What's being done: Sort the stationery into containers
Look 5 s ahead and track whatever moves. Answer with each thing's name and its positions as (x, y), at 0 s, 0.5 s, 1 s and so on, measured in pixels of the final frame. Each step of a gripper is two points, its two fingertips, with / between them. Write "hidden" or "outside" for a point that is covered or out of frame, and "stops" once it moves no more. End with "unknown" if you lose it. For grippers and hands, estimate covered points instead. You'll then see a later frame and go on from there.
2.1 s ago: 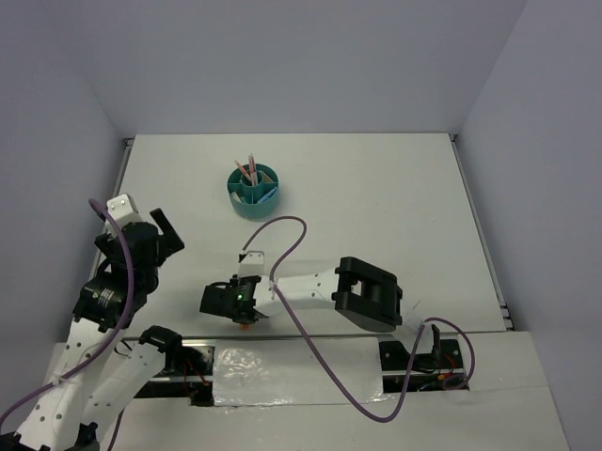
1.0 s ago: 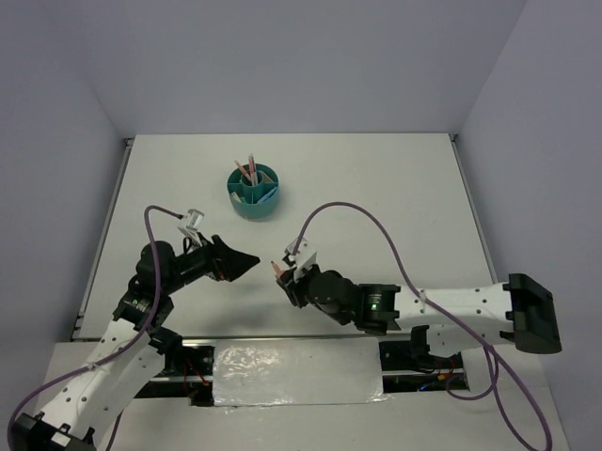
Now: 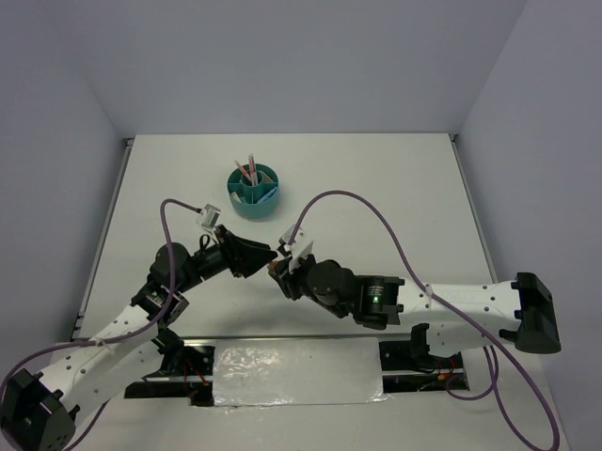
small orange stationery item: (273, 262) (269, 258) (269, 268) (258, 234) (263, 242) (264, 242) (264, 239) (264, 234) (262, 226) (254, 228) (251, 262)
robot's left gripper: (269, 246)/(276, 252) (274, 250)/(274, 251) (267, 243)/(268, 243) (253, 214)/(254, 214) (262, 228)/(262, 228) (263, 228)/(264, 228) (270, 232)/(270, 232) (264, 230)/(277, 229) (267, 247)/(277, 236) (263, 243)/(272, 234) (252, 226)/(262, 216)
robot's right gripper: (270, 270)/(277, 263) (266, 264)/(273, 258) (263, 266)/(270, 260) (273, 284)/(299, 267) (276, 254)/(288, 254) (259, 257)/(269, 258) (259, 252)/(264, 252) (262, 250)/(265, 249) (255, 241)/(258, 239) (248, 247)/(250, 245) (251, 283)/(252, 280)

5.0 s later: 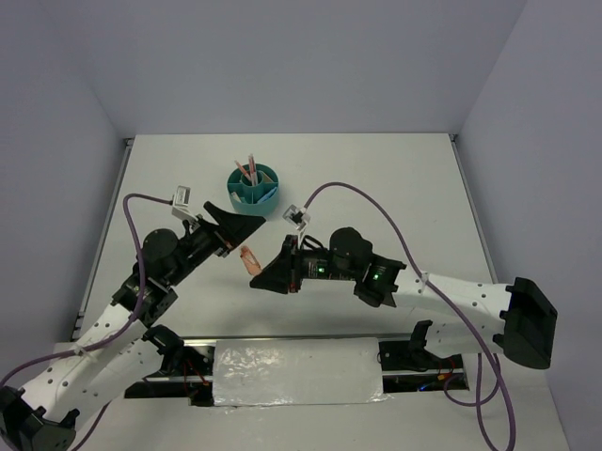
small orange stationery item: (251, 262) (253, 260) (255, 257) (250, 257) (255, 263) (259, 268) (258, 267) (256, 260) (253, 250) (257, 239) (265, 228)
robot's left gripper: (252, 227)/(263, 217) (253, 223)/(261, 214) (267, 246)/(264, 226) (279, 248)/(266, 226) (275, 230)/(272, 226) (270, 226)/(270, 225) (271, 227)/(271, 226) (271, 231)/(271, 231) (263, 228)/(266, 229) (159, 215)/(193, 203) (163, 239)/(199, 234)
robot's right gripper: (251, 281)/(252, 279) (254, 284)/(255, 281) (258, 267)/(260, 262) (247, 273)/(247, 268) (261, 292)/(261, 287) (262, 286)/(263, 282) (260, 285)/(261, 282) (246, 280)/(247, 276) (238, 280)/(239, 276) (263, 244)/(266, 243) (255, 215)/(258, 216)

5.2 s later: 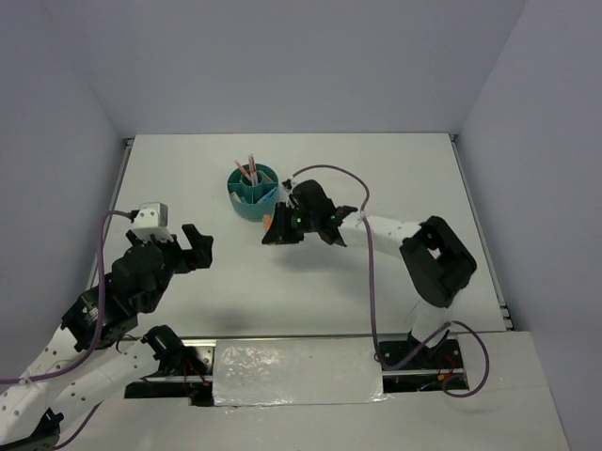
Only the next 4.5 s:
small orange stationery item: (268, 225) (266, 249) (273, 258) (274, 237) hidden hidden hidden (257, 198) stops
robot's left gripper: (177, 238)/(212, 236) (260, 241)/(278, 257) (282, 247)/(286, 256) (278, 222)/(281, 224) (278, 166)/(281, 168) (270, 163)/(273, 166) (266, 167)/(272, 171) (252, 161)/(275, 175) (170, 186)/(206, 176) (122, 246)/(157, 231)
robot's right gripper: (263, 242)/(266, 242) (268, 262)/(268, 258) (266, 274)/(266, 270) (283, 261)/(294, 240) (323, 253)/(344, 239) (329, 265)/(348, 248) (328, 268)/(347, 251) (330, 267)/(350, 251) (362, 222)/(394, 215) (403, 233)/(438, 230)

